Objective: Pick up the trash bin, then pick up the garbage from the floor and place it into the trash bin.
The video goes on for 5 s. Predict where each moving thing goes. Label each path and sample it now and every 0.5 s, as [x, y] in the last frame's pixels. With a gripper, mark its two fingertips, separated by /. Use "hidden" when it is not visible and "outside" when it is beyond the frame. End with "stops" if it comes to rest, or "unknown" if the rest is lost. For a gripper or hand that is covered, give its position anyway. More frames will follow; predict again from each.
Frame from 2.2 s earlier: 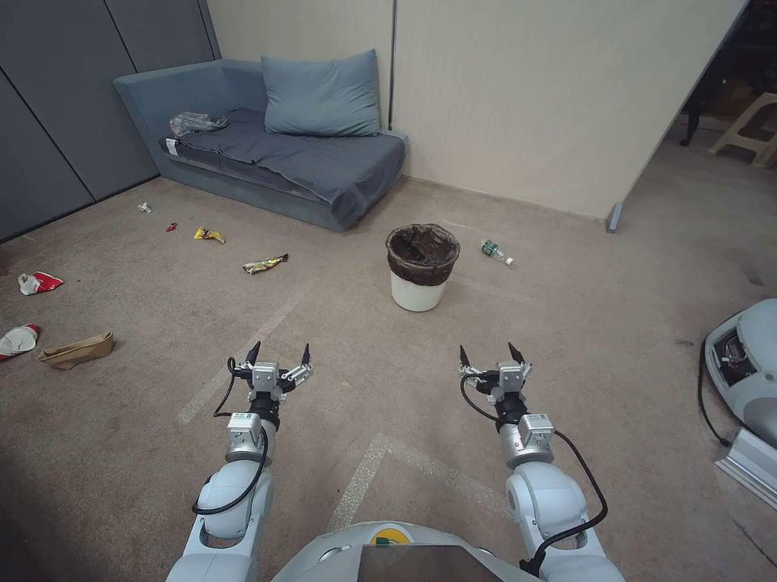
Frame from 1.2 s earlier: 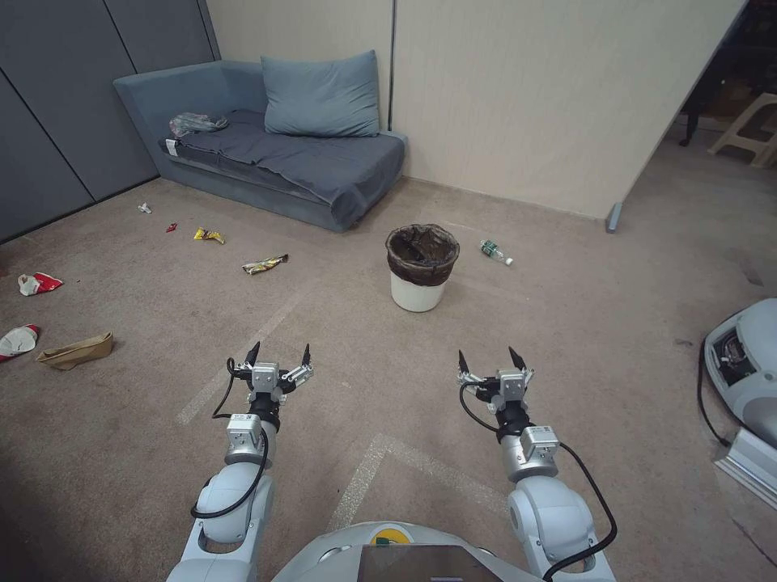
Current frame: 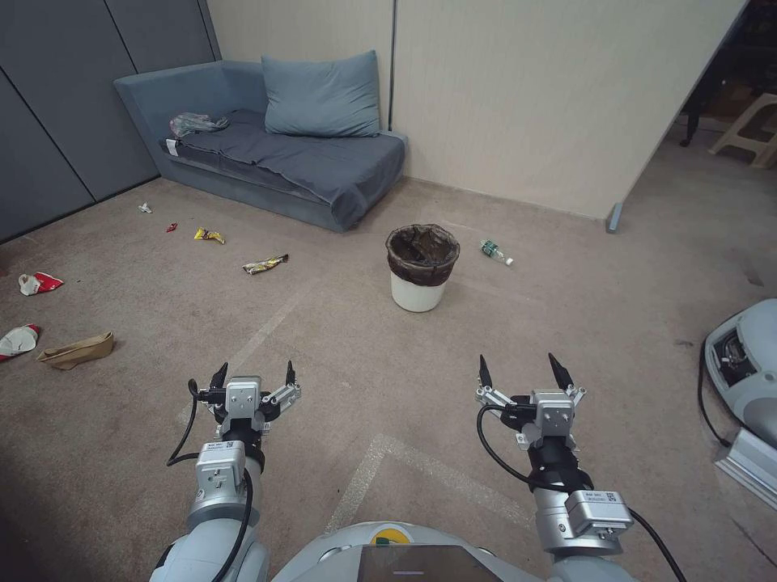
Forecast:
white trash bin with black liner: [421, 267] [421, 267] [421, 269] [425, 293] [433, 329] [444, 384] [449, 412] stops
plastic bottle with green label: [497, 252] [497, 252] [497, 254] [504, 271] [517, 298] [535, 337] [543, 355] stops
robot's left gripper: [231, 364]/[293, 361] [233, 363]/[294, 361] [233, 363]/[294, 360] [233, 362]/[294, 360] [232, 363]/[294, 361] [232, 363]/[294, 361] [232, 363]/[294, 361] [232, 363]/[294, 361] [232, 363]/[294, 361] [312, 352]/[364, 361] [338, 358]/[386, 372]

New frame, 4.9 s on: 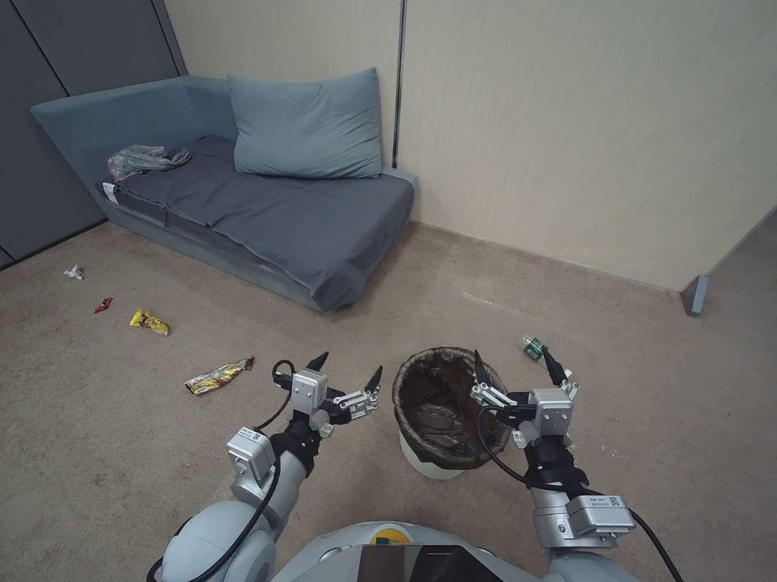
white trash bin with black liner: [449, 412] [449, 412] [449, 412] [449, 412] [449, 412] [449, 412] [449, 412] [450, 423] [448, 440] [435, 432] [398, 401]
robot's left gripper: [333, 355]/[383, 368] [365, 371]/[410, 388] [374, 368]/[416, 383] [384, 374]/[423, 386] [389, 381]/[428, 391] [382, 384]/[420, 392] [388, 393]/[416, 398] [405, 402]/[411, 403] [404, 408]/[407, 408] [389, 395]/[392, 395] [352, 362]/[356, 363]

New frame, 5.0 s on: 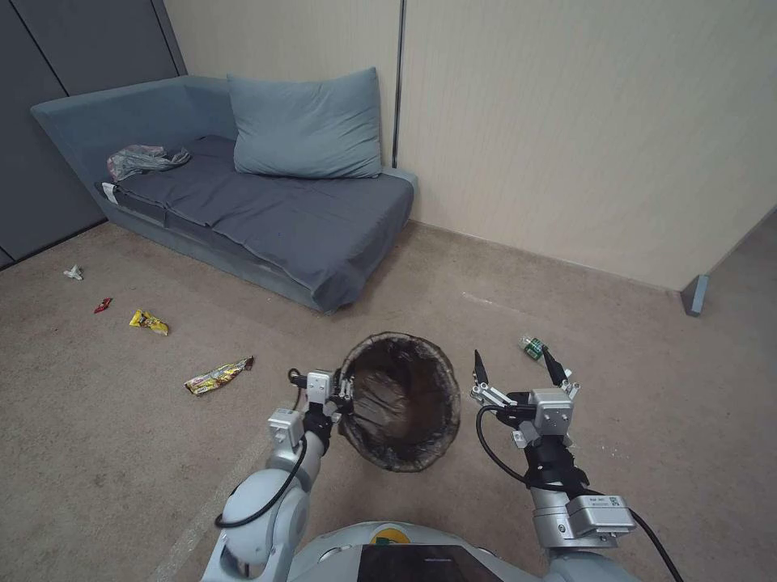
white trash bin with black liner: [398, 401] [384, 396] [370, 390] [364, 389] [366, 390] [367, 391] [368, 391] [368, 392] [371, 393] [373, 398] [372, 400]
plastic bottle with green label: [543, 355] [543, 355] [543, 355] [543, 355] [543, 355] hidden hidden hidden [565, 395] stops
robot's left gripper: [352, 362]/[356, 363] [316, 348]/[320, 348] [313, 346]/[317, 346] [315, 347]/[319, 347] [316, 346]/[320, 347] [317, 347]/[321, 347] [318, 347]/[322, 348] [319, 347]/[323, 348] [322, 349]/[325, 350] stops
robot's right gripper: [543, 352]/[479, 353] [543, 351]/[480, 353] [591, 331]/[520, 328] [589, 331]/[518, 328] [597, 326]/[525, 323] [597, 327]/[525, 323] [597, 327]/[525, 323] [595, 326]/[523, 323] [602, 327]/[530, 324] [636, 313]/[569, 313] [621, 326]/[564, 331]

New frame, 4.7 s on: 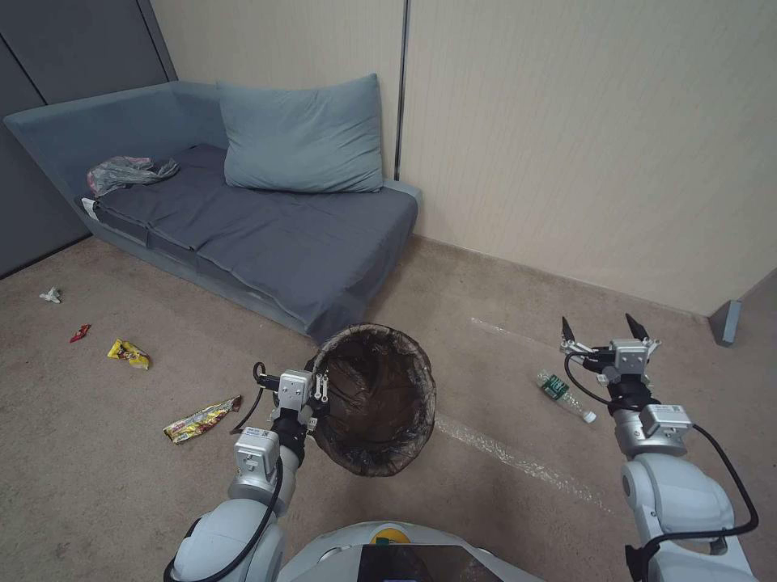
white trash bin with black liner: [373, 400] [371, 400] [370, 400] [370, 401] [368, 403] [366, 406] [365, 408] [369, 410] [374, 413] [379, 417] [383, 417]
plastic bottle with green label: [565, 395] [565, 395] [565, 395] [565, 395] [565, 395] [561, 397] [555, 401] [533, 381] [500, 344] [467, 308] [413, 331]
robot's left gripper: [326, 353]/[329, 354] [325, 353]/[329, 354] [324, 354]/[328, 354] [323, 355]/[327, 355] [322, 356]/[326, 356] [320, 360]/[324, 360] [319, 362]/[323, 362] [320, 361]/[324, 362] [322, 362]/[326, 363] [334, 371]/[338, 371] [339, 370]/[343, 371]
robot's right gripper: [633, 316]/[568, 317] [619, 327]/[563, 333] [591, 350]/[551, 366] [580, 370]/[545, 388] [593, 373]/[556, 384] [583, 390]/[547, 397] [562, 406]/[543, 408] [559, 404]/[548, 405] [553, 379]/[542, 380] [476, 303]/[464, 312] [402, 335]/[391, 349]

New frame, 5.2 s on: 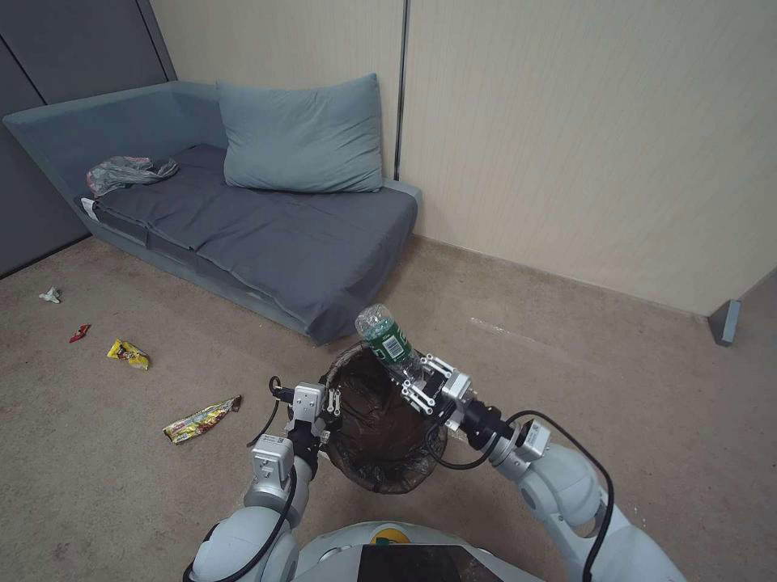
white trash bin with black liner: [384, 417] [382, 415] [382, 413] [381, 411] [377, 408] [373, 403] [371, 399] stops
plastic bottle with green label: [392, 349] [385, 366] [373, 409] [359, 414] [355, 410] [352, 405] [350, 401] stops
robot's left gripper: [339, 369]/[342, 370] [338, 368]/[342, 368] [338, 367]/[342, 368] [337, 366]/[340, 366] [329, 362]/[333, 362] [323, 357]/[327, 358] stops
robot's right gripper: [392, 350]/[381, 364] [386, 365]/[374, 379] [396, 362]/[365, 398] [403, 351]/[366, 393] [501, 303]/[446, 319] [573, 349]/[509, 341] [566, 348]/[503, 342] [562, 345]/[500, 340] [562, 340]/[501, 335] [567, 334]/[504, 332] [568, 332]/[505, 330]

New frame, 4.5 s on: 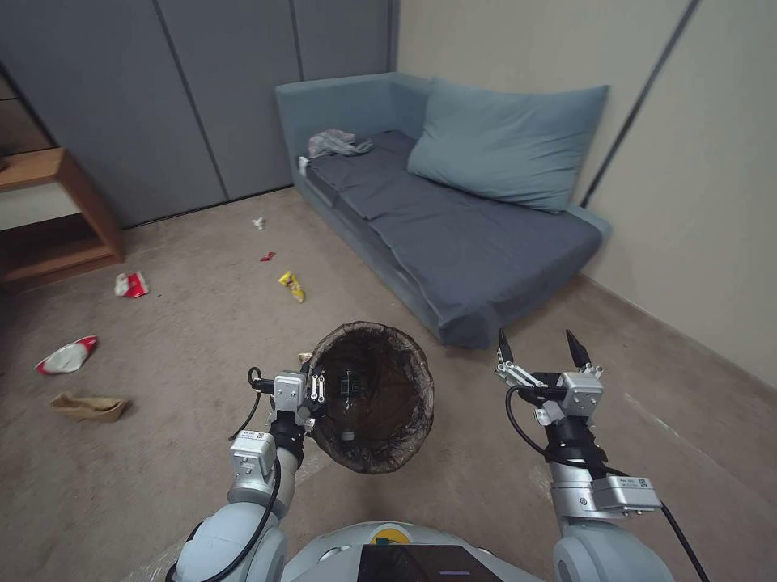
white trash bin with black liner: [370, 398] [370, 395] [369, 392] [369, 389] [364, 383] [362, 383] [362, 381] [359, 381] [357, 381] stops
plastic bottle with green label: [348, 399] [348, 396] [348, 393] [348, 389] [344, 384] [342, 384] [342, 381] [339, 382] [337, 382] [334, 382] [330, 384]
robot's left gripper: [321, 355]/[325, 355] [321, 354]/[325, 354] [320, 352]/[324, 352] [320, 348]/[324, 349] [314, 343]/[319, 344] [312, 342]/[316, 342] [312, 341]/[315, 341] [309, 340]/[313, 341] [305, 339]/[309, 339] stops
robot's right gripper: [567, 334]/[504, 332] [568, 332]/[505, 330] [570, 329]/[506, 327] [568, 329]/[505, 327] [570, 329]/[507, 327] [565, 330]/[503, 328] [564, 326]/[502, 326] [557, 325]/[496, 328] [519, 336]/[469, 347] [489, 360]/[453, 379] [490, 369]/[460, 389]

